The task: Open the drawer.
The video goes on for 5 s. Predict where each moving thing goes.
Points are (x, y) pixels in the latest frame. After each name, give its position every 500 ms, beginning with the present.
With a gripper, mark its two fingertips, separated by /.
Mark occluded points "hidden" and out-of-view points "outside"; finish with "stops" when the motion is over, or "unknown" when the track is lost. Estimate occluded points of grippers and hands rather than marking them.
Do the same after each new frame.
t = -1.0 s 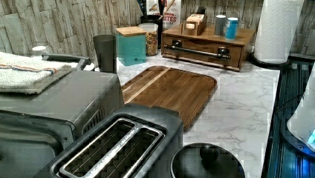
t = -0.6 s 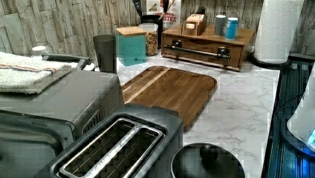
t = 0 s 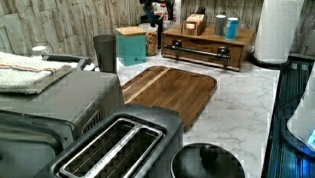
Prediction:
wooden drawer with black handle: (206, 45) (206, 45) (206, 45) (206, 45) (206, 45) (206, 45) (206, 45) (206, 45) (206, 45) (206, 46) (201, 50)
black robot gripper: (153, 26)/(171, 19) (164, 30)/(176, 26) (178, 34)/(189, 27) (184, 36)/(193, 28) (181, 42)/(190, 32) (184, 51)/(194, 41) (187, 56)/(196, 46) (189, 66)/(198, 53) (187, 67)/(196, 55) (181, 63)/(192, 52) (173, 68)/(186, 56)

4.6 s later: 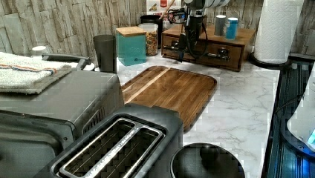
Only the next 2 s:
wooden drawer with black handle: (206, 46) (200, 51) (196, 55) (192, 58) (191, 59)
black robot gripper: (180, 62)/(191, 52) (171, 69)/(184, 57) (164, 75)/(178, 63) (161, 81)/(174, 67) (160, 81)/(174, 68)

